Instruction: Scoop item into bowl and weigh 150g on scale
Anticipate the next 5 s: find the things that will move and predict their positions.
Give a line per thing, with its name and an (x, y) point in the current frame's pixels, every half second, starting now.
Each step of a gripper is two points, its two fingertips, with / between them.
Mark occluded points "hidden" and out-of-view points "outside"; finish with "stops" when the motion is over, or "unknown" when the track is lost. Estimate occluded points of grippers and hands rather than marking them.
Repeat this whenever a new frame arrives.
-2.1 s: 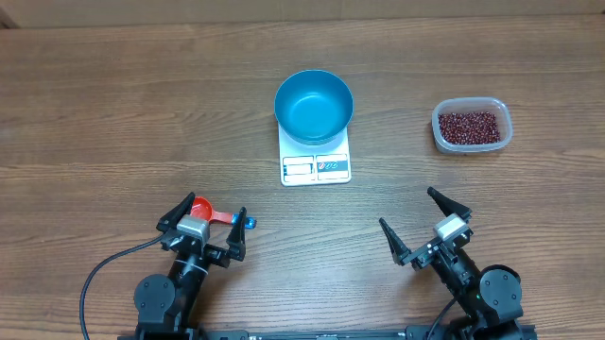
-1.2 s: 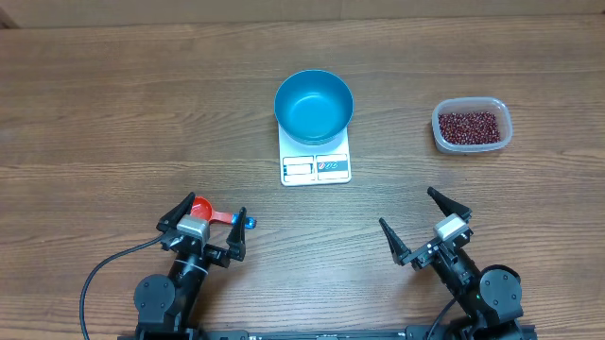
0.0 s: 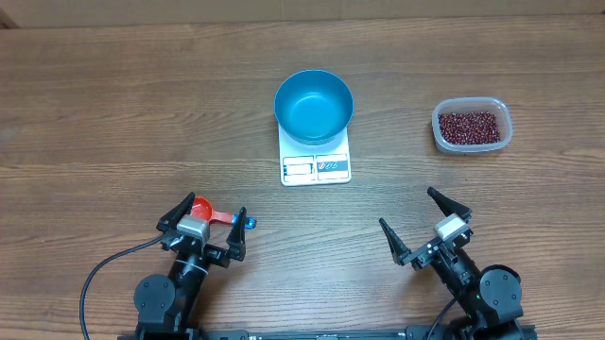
robot's left gripper: (195, 195)/(243, 209) (195, 195)/(243, 209) (195, 195)/(243, 209) (192, 195)/(240, 207) (192, 196)/(239, 207) (175, 206)/(223, 208) (154, 192)/(206, 182) (176, 188)/(223, 177) (191, 211)/(230, 186) (208, 214)/(239, 188) (217, 235)/(245, 206)

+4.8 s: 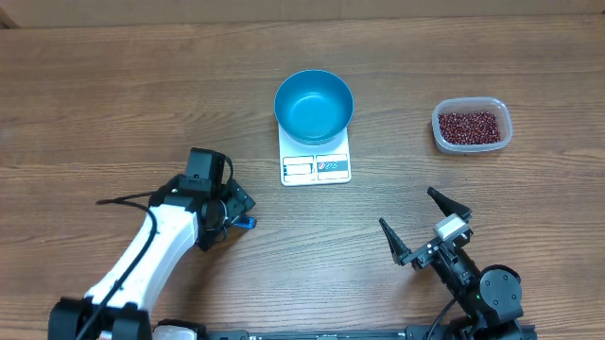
red scoop with blue handle tip: (216, 213) (216, 213) (214, 213) (213, 211) (212, 205) (212, 200) (220, 166) (251, 138) (284, 144) (309, 148) (316, 146)
robot's left gripper: (215, 233)/(244, 204) (220, 231)/(240, 209) (219, 227)/(236, 208) (217, 222)/(226, 210) (217, 211)/(222, 206) (218, 202)/(222, 199) (228, 164)/(232, 161) (258, 136)/(263, 134) (291, 142)/(296, 139) (315, 148)/(319, 144) (330, 145)/(334, 140)
robot's right gripper: (383, 219)/(427, 190) (383, 219)/(427, 190) (383, 219)/(427, 190) (383, 219)/(427, 190) (383, 219)/(427, 190) (383, 219)/(427, 190) (383, 219)/(427, 190) (383, 219)/(427, 190) (388, 214)/(416, 199) (399, 208)/(407, 201) (380, 203)/(397, 196)

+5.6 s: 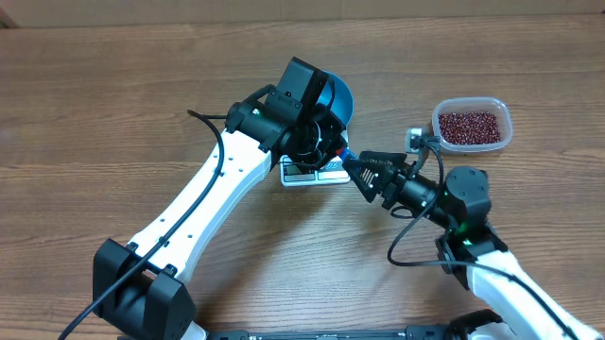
red scoop with blue handle tip: (325, 144) (327, 144) (327, 144) (327, 144) (329, 140) (363, 129) (408, 119) (458, 122) stops
robot's left gripper: (340, 148)/(343, 143) (342, 148)/(346, 143) (342, 147)/(346, 143) (343, 147)/(346, 142) (341, 148)/(352, 134) (318, 127)/(362, 110) (282, 142)/(337, 147) (303, 166)/(308, 166) (316, 165)/(316, 165) (323, 165)/(323, 165) (325, 162)/(325, 162)
robot's right gripper: (346, 161)/(361, 154) (345, 157)/(353, 153) (348, 151)/(355, 148) (344, 150)/(349, 148) (346, 147)/(347, 147) (382, 134)/(382, 134) (423, 133)/(423, 133) (460, 133)/(460, 133) stops

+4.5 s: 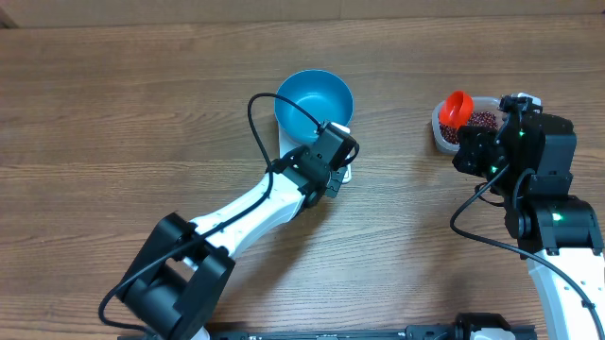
robot's left gripper: (323, 165)/(323, 165) (325, 162)/(325, 162) (323, 160)/(323, 160) (323, 163)/(323, 163) (324, 164)/(325, 164) (334, 130)/(334, 130) (329, 139)/(329, 139) (325, 163)/(325, 163) stops

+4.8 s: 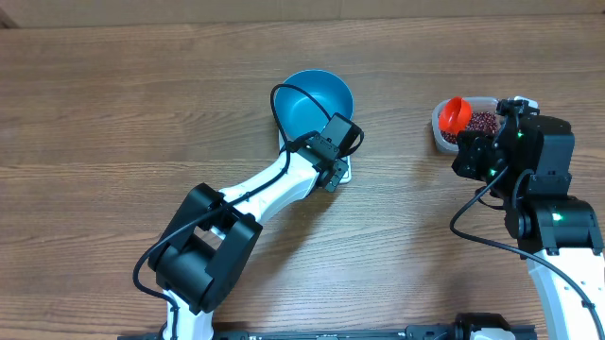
red scoop with blue handle tip: (461, 126) (461, 126) (461, 127) (461, 130) (461, 132) (468, 127) hidden hidden hidden hidden (484, 127)
robot's left gripper: (322, 164)/(322, 164) (328, 151)/(328, 151) (283, 139)/(283, 139) (256, 142)/(300, 166) (253, 149)/(297, 174) (254, 143)/(299, 169) stops
robot's right gripper: (462, 137)/(462, 137) (462, 137)/(462, 137) (462, 138)/(462, 138) (462, 142)/(462, 142) (461, 144)/(461, 144) (463, 145)/(463, 145) (485, 129)/(485, 129) (490, 128)/(490, 128) (472, 131)/(472, 131) (471, 133)/(471, 133) (480, 132)/(480, 132)

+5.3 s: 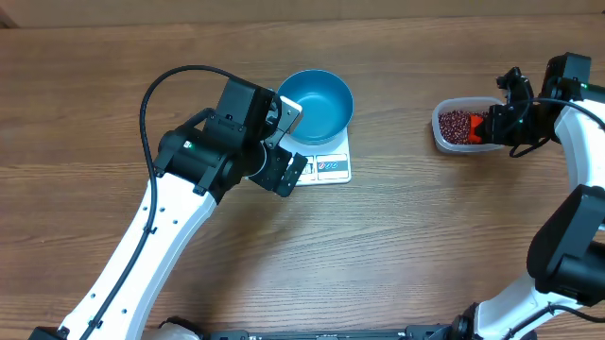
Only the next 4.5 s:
red scoop with blue handle tip: (483, 127) (478, 128) (479, 129) (480, 129) (484, 130) (487, 128) (490, 123) (461, 116) (409, 107) (358, 98)
robot's right gripper: (477, 132)/(477, 132) (470, 133)/(470, 133) (481, 134)/(481, 134) (476, 134)/(476, 134) (490, 137)/(490, 137) (496, 132)/(496, 132) (502, 131)/(502, 131) (503, 123)/(503, 123) (450, 112)/(450, 112) (373, 91)/(373, 91)

